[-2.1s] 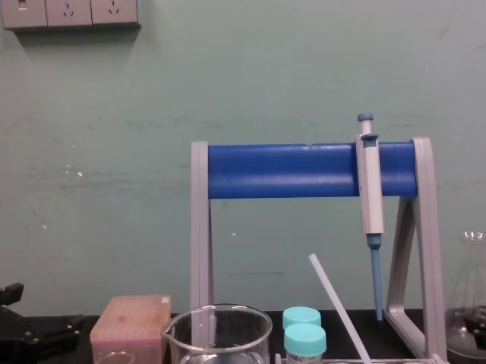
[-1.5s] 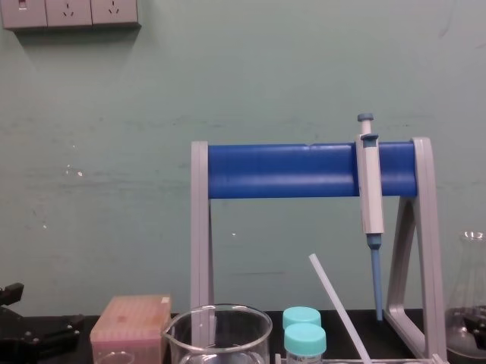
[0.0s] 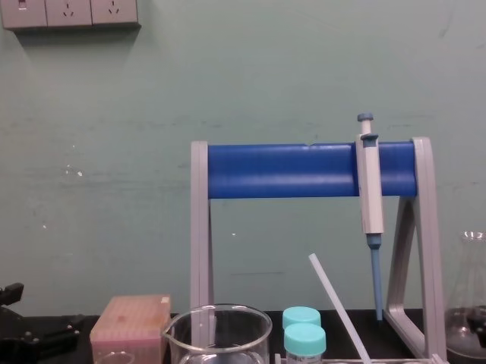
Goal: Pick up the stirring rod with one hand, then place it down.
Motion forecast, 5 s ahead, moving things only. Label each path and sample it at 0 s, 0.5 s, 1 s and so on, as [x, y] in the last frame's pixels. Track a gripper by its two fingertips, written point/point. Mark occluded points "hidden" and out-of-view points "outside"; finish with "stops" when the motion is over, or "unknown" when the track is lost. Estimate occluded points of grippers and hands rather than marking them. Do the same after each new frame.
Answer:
white stirring rod: [363, 353] [363, 353] [363, 353] [363, 353] [363, 353] [363, 353] [363, 353] [370, 324] [378, 289] [396, 199] [412, 111]
right black gripper: [481, 337]/[469, 322] [387, 280]/[405, 264] [294, 223]/[342, 207] [290, 258]/[338, 238] [286, 293]/[333, 270] [288, 297]/[328, 277] [298, 292]/[319, 282] [313, 257]/[327, 250] [329, 214]/[340, 209] [357, 119]/[366, 115] [380, 27]/[389, 24]

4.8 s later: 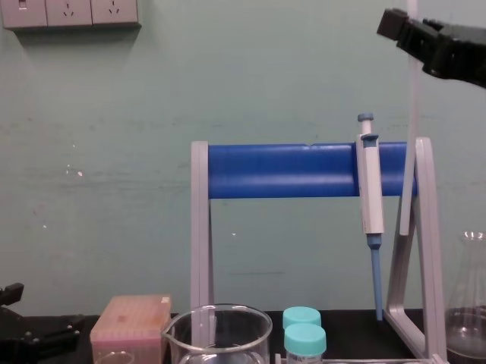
white stirring rod: [412, 108] [412, 116] [410, 123] [409, 131] [408, 134] [406, 138] [405, 142] [400, 157] [395, 200] [388, 265] [377, 311]
right black gripper: [381, 24]/[390, 20] [379, 33]/[388, 30] [377, 41]/[386, 37] [375, 49]/[384, 45] [374, 52]/[383, 49] [372, 57]/[381, 53] [371, 62]/[380, 58] [367, 76]/[376, 73] [361, 118]/[371, 114] [353, 185]/[362, 181] [339, 233]/[349, 228]

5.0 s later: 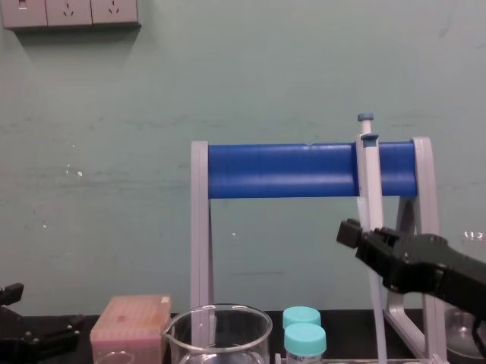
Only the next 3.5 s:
white stirring rod: [377, 311] [374, 339] [374, 340] [364, 350] [359, 353] stops
right black gripper: [339, 233]/[349, 228] [334, 264]/[343, 259] [333, 265]/[342, 261] [321, 268]/[348, 255] [330, 251]/[372, 236] [372, 258]/[405, 243] [425, 288]/[434, 275] [457, 306]/[452, 294]

